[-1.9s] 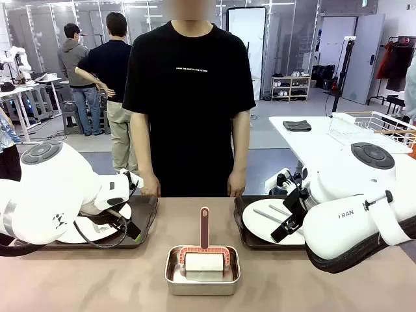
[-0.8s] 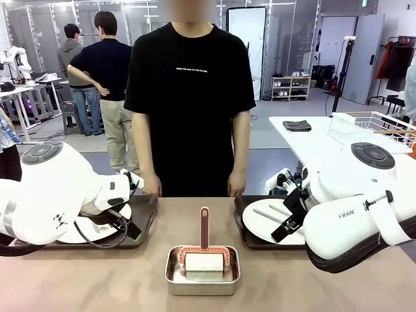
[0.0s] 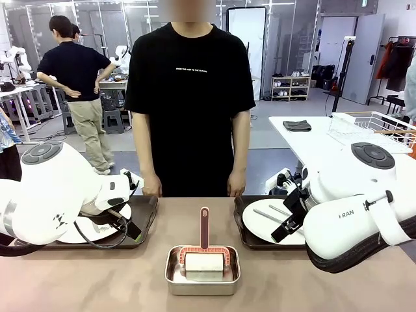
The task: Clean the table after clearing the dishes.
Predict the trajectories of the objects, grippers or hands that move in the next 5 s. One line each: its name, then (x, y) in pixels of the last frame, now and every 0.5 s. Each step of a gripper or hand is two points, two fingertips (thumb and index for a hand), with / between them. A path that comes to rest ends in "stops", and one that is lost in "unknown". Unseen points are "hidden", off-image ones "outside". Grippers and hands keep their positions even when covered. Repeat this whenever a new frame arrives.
dark brown tray: (91, 222) (91, 222) (91, 222) (91, 222) (91, 222) (91, 222) (91, 222) (91, 222) (91, 222) (91, 222) (99, 217)
white plate: (90, 220) (90, 220) (90, 220) (90, 220) (90, 220) (90, 220) (90, 220) (90, 220) (90, 220) (90, 220) (98, 216)
hand on the left: (161, 194)/(156, 199) (161, 194)/(157, 199) (161, 194)/(156, 199) (161, 194)/(156, 199) (161, 194)/(156, 199) (159, 194)/(154, 199) (149, 194)/(144, 198) (140, 193)/(135, 197) (122, 193)/(116, 197) (71, 194)/(62, 200) (73, 193)/(61, 198)
hand on the right: (229, 194)/(233, 198) (229, 194)/(233, 198) (228, 194)/(233, 198) (228, 194)/(233, 198) (228, 194)/(233, 198) (227, 194)/(231, 198) (221, 193)/(225, 198) (214, 192)/(219, 197) (201, 193)/(206, 198) (161, 200)/(166, 206) (159, 196)/(164, 203)
robot's left gripper: (136, 238)/(115, 224) (136, 238)/(115, 224) (138, 219)/(116, 209) (132, 181)/(116, 184) (76, 154)/(75, 175) (13, 155)/(19, 182) outside outside stops
robot's right gripper: (296, 223)/(275, 238) (296, 223)/(276, 238) (291, 198)/(269, 205) (297, 185)/(279, 182) (323, 166)/(317, 144) (381, 167)/(384, 138) (413, 179)/outside stops

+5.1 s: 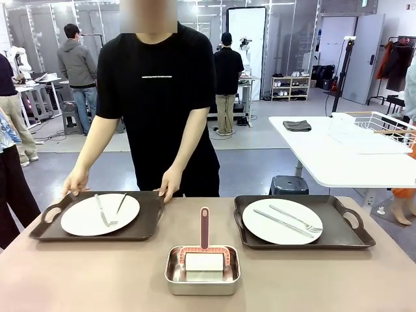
dark brown tray: (101, 216) (177, 189) (290, 155) (311, 140) (307, 143) (310, 142) stops
white plate: (100, 214) (173, 187) (288, 155) (306, 140) (304, 142) (309, 140) stops
silver fork: (118, 211) (185, 183) (286, 150) (300, 136) (298, 139) (304, 137) stops
silver table knife: (101, 211) (170, 184) (280, 156) (301, 142) (300, 144) (305, 142) stops
dark grey cloth: (297, 125) (297, 125) (297, 125) (297, 125) (297, 125) (297, 125) (297, 125) (297, 125) (296, 124) (294, 121) (295, 114)
hand on the left: (75, 193)/(64, 197) (134, 175)/(125, 181) (255, 163)/(258, 170) (300, 154)/(302, 157) (299, 153)/(302, 157) (301, 150)/(304, 153) (303, 146)/(299, 150) (295, 129)/(290, 135) (283, 143)/(278, 148) (278, 147)/(274, 153) (295, 123)/(292, 130)
hand on the right: (161, 194)/(166, 201) (211, 173)/(219, 175) (271, 139)/(281, 138) (274, 129)/(279, 129) (273, 131)/(279, 131) (281, 128)/(286, 129) (282, 123)/(289, 122) (286, 123)/(293, 122) (285, 124)/(292, 122) (284, 122)/(291, 119) (284, 113)/(291, 111)
robot's left gripper: outside outside outside outside outside (19, 131)/(24, 153) (80, 136)/(87, 140) (102, 191)/(117, 179) (103, 197)/(119, 184) (118, 195)/(132, 181) (178, 187)/(181, 173)

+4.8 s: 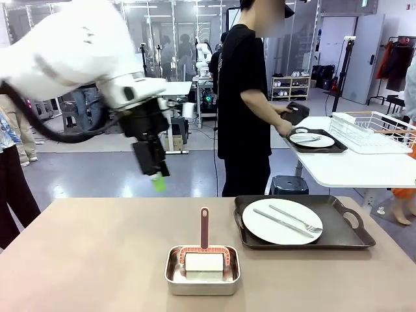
silver fork: (307, 136) (307, 136) (307, 136) (305, 127) (309, 110) (317, 112) (323, 99) (332, 93) (340, 113) (342, 119) (343, 120)
silver table knife: (307, 141) (307, 141) (307, 141) (307, 141) (307, 141) (307, 141) (307, 141) (307, 141) (307, 141) (307, 141) (306, 130)
dark grey cloth: (294, 113) (296, 115) (303, 121) (309, 121) (312, 111) (327, 116) (312, 118) (305, 120) (308, 123) stops
hand on the left: (291, 127)/(287, 135) (301, 118)/(299, 123) (307, 123)/(306, 131) (317, 122)/(313, 130) (317, 109)/(318, 118) (327, 115)/(331, 122) (316, 116)/(317, 125) (313, 118)/(311, 128) (315, 120)/(314, 131) (319, 121)/(316, 132) (319, 122)/(316, 134)
hand on the right: (284, 113)/(292, 111) (283, 112)/(291, 111) (299, 135)/(305, 135) (296, 125)/(302, 125) (292, 105)/(296, 101) (298, 111)/(304, 109) (311, 103)/(318, 100) (330, 98)/(335, 96) (336, 113)/(340, 110) (308, 134)/(313, 134) (296, 125)/(302, 126)
robot's left gripper: (158, 190)/(165, 176) (191, 185)/(192, 170) (199, 192)/(202, 177) (205, 200)/(208, 187) (205, 211)/(207, 198) (203, 219)/(205, 206) (207, 230)/(209, 218) (205, 239)/(207, 228) (206, 238)/(207, 233) (206, 236)/(207, 235) (205, 230)/(205, 229)

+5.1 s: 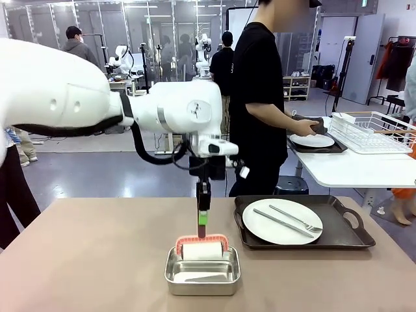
pink lint roller: (202, 240) (178, 216) (153, 191) (148, 198) (142, 205) (143, 209) (145, 212) (146, 214) (144, 218) (140, 223) (138, 228)
white plate: (312, 140) (312, 140) (312, 140) (312, 140) (312, 140) (312, 140) (312, 140) (312, 140) (314, 139) (315, 135) (315, 125)
silver table knife: (306, 127) (307, 119) (309, 112) (309, 109) (309, 106) (320, 100) (335, 94) (338, 108) (339, 113) stops
dark grey cloth: (310, 125) (313, 119) (315, 113) (311, 110) (307, 108) (314, 120) (312, 127) (315, 125) (318, 123) (318, 122) (314, 125)
hand on the left: (318, 122)/(316, 134) (319, 117)/(318, 126) (320, 112)/(320, 119) (315, 109)/(316, 116) (310, 106)/(312, 114) (320, 119)/(318, 128) (321, 127)/(316, 137) (326, 127)/(320, 136) (330, 123)/(323, 132) (329, 120)/(325, 130) (322, 121)/(325, 132)
hand on the right: (294, 122)/(301, 122) (294, 116)/(301, 115) (294, 110)/(300, 108) (293, 109)/(298, 106) (291, 107)/(296, 105) (310, 106)/(314, 103) (331, 103)/(335, 100) (311, 113)/(316, 111) (298, 123)/(304, 123) (295, 125)/(300, 126) (296, 115)/(299, 113)
robot's left gripper: (204, 224)/(203, 222) (182, 179)/(178, 177) (152, 177)/(147, 176) (153, 178)/(148, 177) (138, 188)/(133, 189) (128, 198)/(124, 201) (132, 202)/(130, 206) (133, 206)/(132, 210) (133, 205)/(131, 209) (126, 216)/(124, 220) (125, 221)/(124, 225)

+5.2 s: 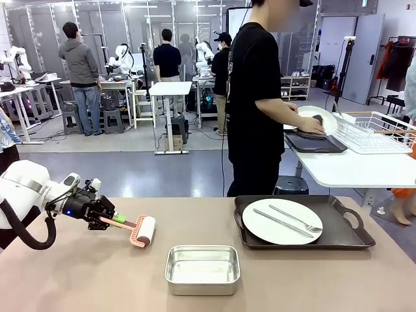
pink lint roller: (136, 229) (119, 229) (101, 228) (86, 227) (82, 227) (78, 227) (74, 226) (70, 226) (56, 227) (35, 229) (21, 229)
white plate: (315, 121) (311, 120) (306, 119) (307, 118) (325, 119) (344, 120) (362, 120) (381, 121) (388, 121) stops
dark grey cloth: (312, 127) (312, 127) (312, 128) (313, 129) (313, 130) (314, 132) (314, 133) (314, 135) (311, 121) (304, 109) (297, 115)
hand on the left: (320, 122)/(324, 133) (321, 123)/(325, 134) (321, 124)/(325, 135) (322, 125)/(325, 135) (320, 126)/(324, 137) (319, 128)/(322, 138) (318, 129)/(320, 139) (317, 131)/(319, 140) (321, 121)/(318, 129) (316, 116)/(310, 124) (301, 124)/(296, 131)
hand on the right: (296, 111)/(299, 107) (293, 112)/(296, 108) (289, 112)/(292, 109) (290, 112)/(293, 108) (309, 108)/(314, 104) (329, 105)/(335, 100) (348, 101)/(355, 95) (367, 98)/(376, 91) (330, 104)/(339, 99) (295, 106)/(303, 103) (289, 111)/(295, 110)
robot's left gripper: (124, 222)/(122, 226) (108, 220)/(105, 224) (88, 218)/(85, 222) (75, 216)/(70, 219) (73, 216)/(68, 218) (73, 216)/(68, 218) (73, 216)/(68, 218) (73, 211)/(68, 213) (55, 211)/(49, 211) (37, 213)/(31, 212) (28, 215)/(21, 213)

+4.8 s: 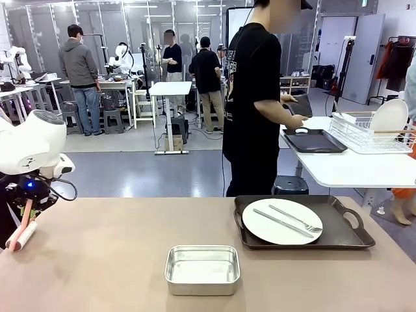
pink lint roller: (23, 231) (16, 221) (3, 194) (6, 194) (11, 192) (38, 178) (84, 184) (111, 194) (121, 200) (144, 212) (183, 226)
dark grey cloth: (298, 106) (295, 125) stops
hand on the left: (307, 118)/(302, 125) (291, 134)/(286, 140) (279, 149)/(273, 153) (280, 146)/(275, 151) (270, 151)/(264, 156) (245, 161)/(239, 166) (182, 177)/(178, 182) (167, 183)/(163, 189) (186, 185)/(184, 191) (181, 188)/(178, 194) (166, 191)/(163, 196)
hand on the right: (291, 101)/(298, 101) (286, 120)/(292, 118) (279, 118)/(283, 116) (267, 133)/(270, 137) (260, 142)/(262, 147) (258, 151)/(261, 155) (252, 164)/(255, 170) (249, 176)/(252, 183) (248, 187)/(251, 193) (251, 189)/(254, 195) (229, 192)/(233, 197)
robot's left gripper: (29, 215)/(22, 213) (22, 206)/(15, 203) (5, 177)/outside (7, 181)/outside (7, 181)/outside (42, 163)/(38, 159) (84, 168)/(83, 162) (122, 188)/(123, 182) (113, 185)/(114, 179) (139, 202)/(141, 195) (186, 213)/(188, 206)

